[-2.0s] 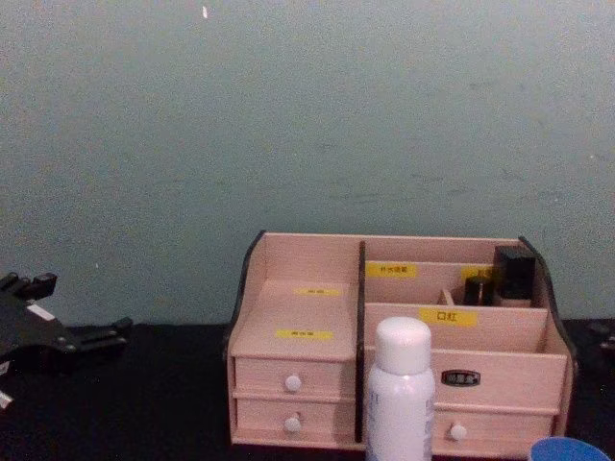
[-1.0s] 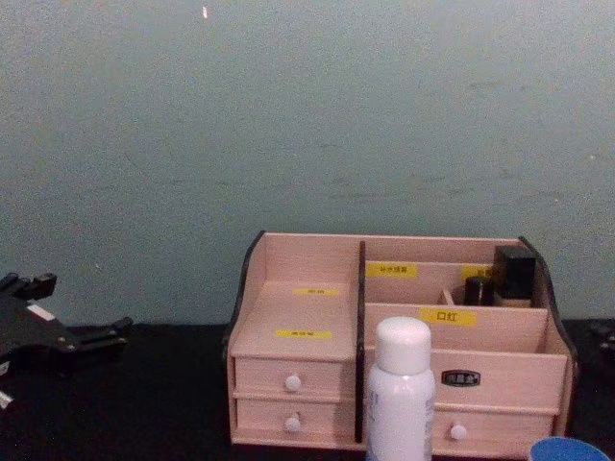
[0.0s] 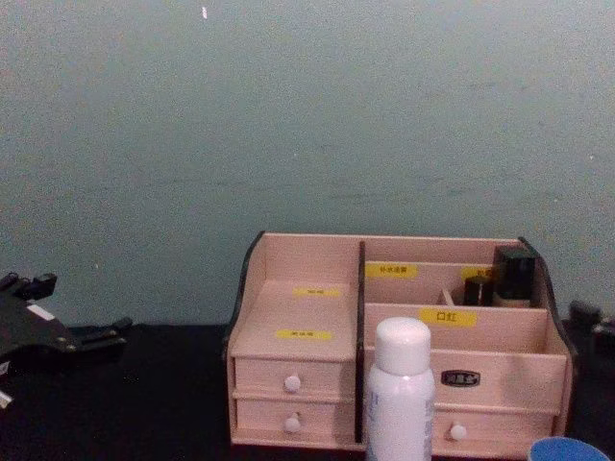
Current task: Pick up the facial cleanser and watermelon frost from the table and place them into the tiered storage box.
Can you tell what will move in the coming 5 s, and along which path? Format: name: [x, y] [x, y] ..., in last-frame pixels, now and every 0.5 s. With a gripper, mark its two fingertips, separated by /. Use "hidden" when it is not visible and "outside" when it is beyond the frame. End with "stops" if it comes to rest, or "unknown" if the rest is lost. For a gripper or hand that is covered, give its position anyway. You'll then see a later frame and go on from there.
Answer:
white spray bottle: [401, 415] [401, 415] [401, 415] [401, 415] [401, 415] [401, 415] [401, 415] [402, 410] [405, 399] [408, 387] [421, 291]
robot's right gripper: [575, 316]/outside [503, 408]/[554, 340] [451, 438]/[500, 372] [408, 439]/[457, 376] [377, 430]/[428, 372] [368, 432]/[419, 378] [369, 431]/[420, 378] [371, 427]/[416, 380] [378, 418]/[409, 386] [382, 415]/[412, 381] [399, 287]/[430, 265]

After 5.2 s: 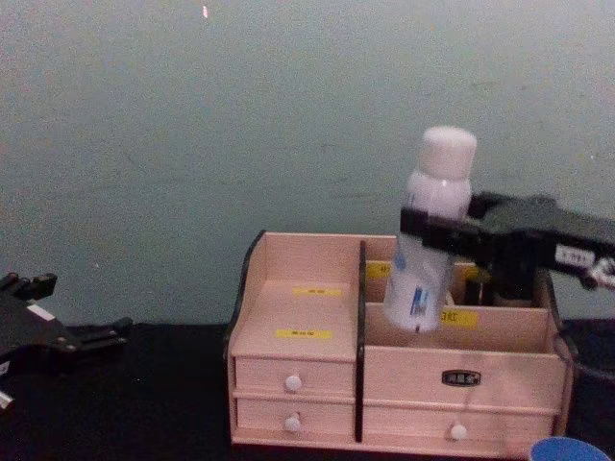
white spray bottle: [430, 230] [434, 202] [429, 212] [423, 235] [418, 255] [419, 263] [414, 272] stops
robot's right gripper: [410, 216]/[443, 199] [413, 193]/[448, 178] [406, 204]/[441, 189] [400, 228]/[433, 213] [397, 256]/[430, 241] [399, 260]/[431, 245] [393, 262]/[435, 242] [388, 264]/[442, 238] [415, 247]/[470, 215] [502, 340]/[547, 291] [544, 428]/[583, 372]

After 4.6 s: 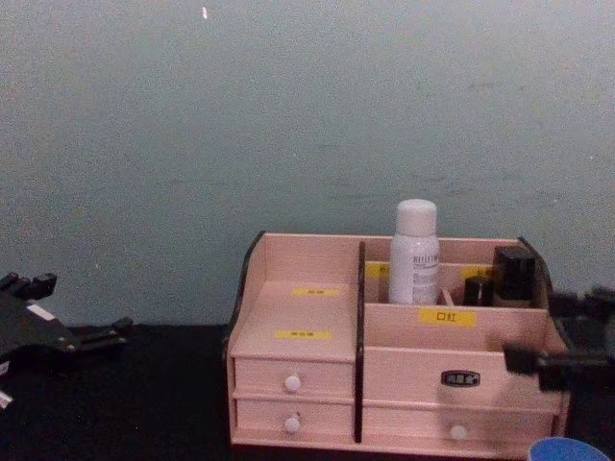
cream jar with blue lid: [559, 459] [559, 459] [559, 459] [559, 459] [559, 459] [559, 459] [559, 459] [559, 459] [559, 459] [553, 459] [492, 421]
robot's right gripper: [513, 362]/[556, 310] [548, 437]/[588, 381] outside/[594, 423] outside/[593, 441] outside/[590, 446] outside/[590, 450] outside/[590, 450] outside/[586, 453] outside/[583, 455] outside/[577, 450] [491, 429]/[516, 388]

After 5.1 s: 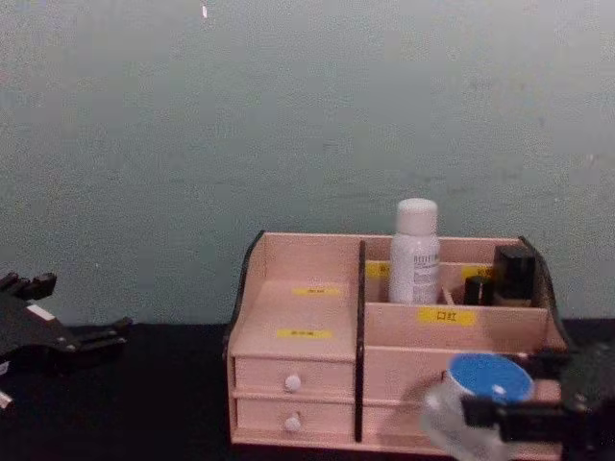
cream jar with blue lid: [478, 411] [397, 333] [359, 311] [322, 288] [302, 282] [299, 286] stops
robot's right gripper: [472, 409]/[497, 369] [384, 327]/[415, 292] [330, 284]/[364, 254] [298, 272]/[334, 246] [280, 273]/[318, 251] [279, 279]/[317, 260] [280, 279]/[319, 261] [276, 282]/[323, 259] [274, 277]/[327, 251] [303, 263]/[357, 233] [407, 324]/[456, 283]

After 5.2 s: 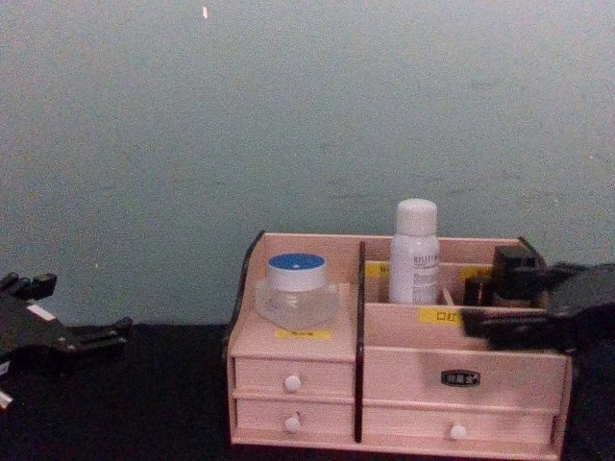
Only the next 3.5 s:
robot's right gripper: [476, 319]/[529, 277] outside outside outside stops

